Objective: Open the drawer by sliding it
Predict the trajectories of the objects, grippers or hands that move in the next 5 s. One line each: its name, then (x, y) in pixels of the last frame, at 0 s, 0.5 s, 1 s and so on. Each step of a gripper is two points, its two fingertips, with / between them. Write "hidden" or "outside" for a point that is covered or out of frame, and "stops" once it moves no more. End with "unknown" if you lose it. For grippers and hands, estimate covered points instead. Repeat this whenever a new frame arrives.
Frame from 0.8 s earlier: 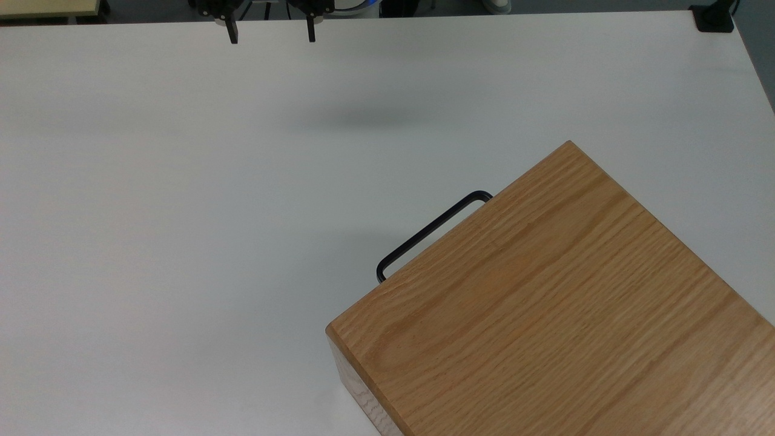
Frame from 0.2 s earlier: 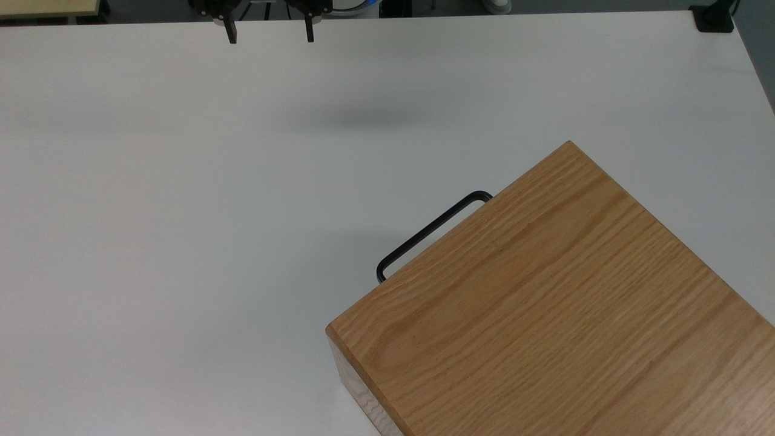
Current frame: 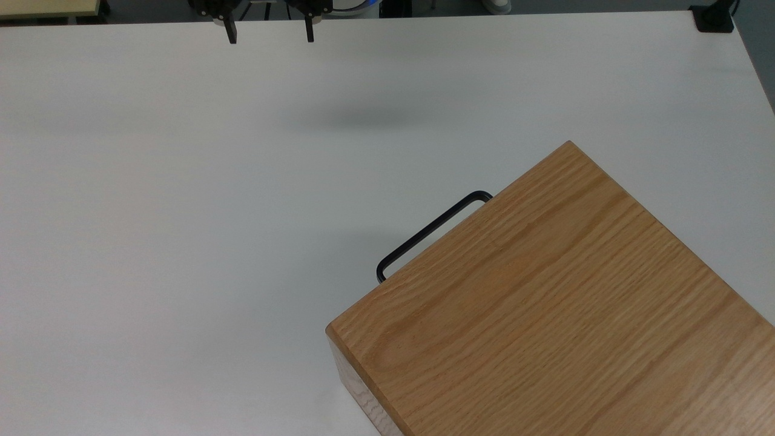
gripper: (238, 40)/(308, 39) (238, 40)/(308, 39) (238, 40)/(307, 39) (240, 39)/(309, 37) (242, 41)/(311, 38) (287, 72)/(348, 92) (353, 146)/(377, 167) (381, 202)/(398, 219) (412, 209)/(431, 225) (418, 227)/(433, 243) (419, 228)/(419, 229)

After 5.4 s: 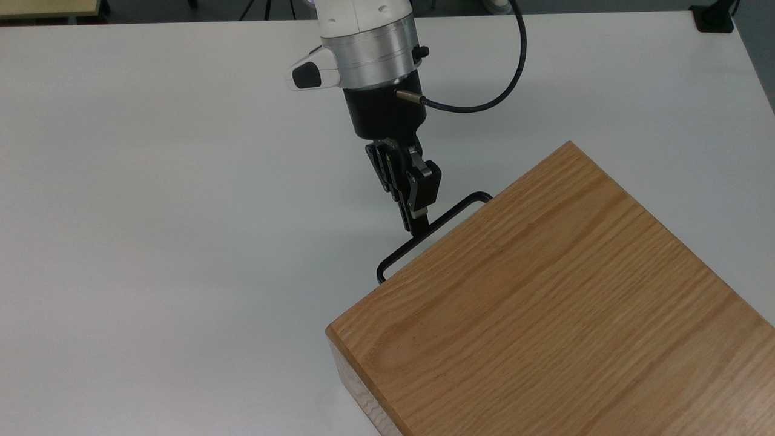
wooden drawer with black handle: (533, 342) (532, 339) (530, 338) (504, 309) (470, 273) (441, 244) (417, 220) (401, 203) stops
gripper: (416, 227)/(420, 230) (418, 228)/(424, 233) (418, 227)/(424, 231) (393, 198)/(398, 202) (364, 170)/(370, 173) (339, 146)/(345, 149) (320, 126)/(326, 130) (296, 105)/(308, 113) (252, 72)/(298, 103) (219, 29)/(278, 51) (211, 22)/(280, 29)

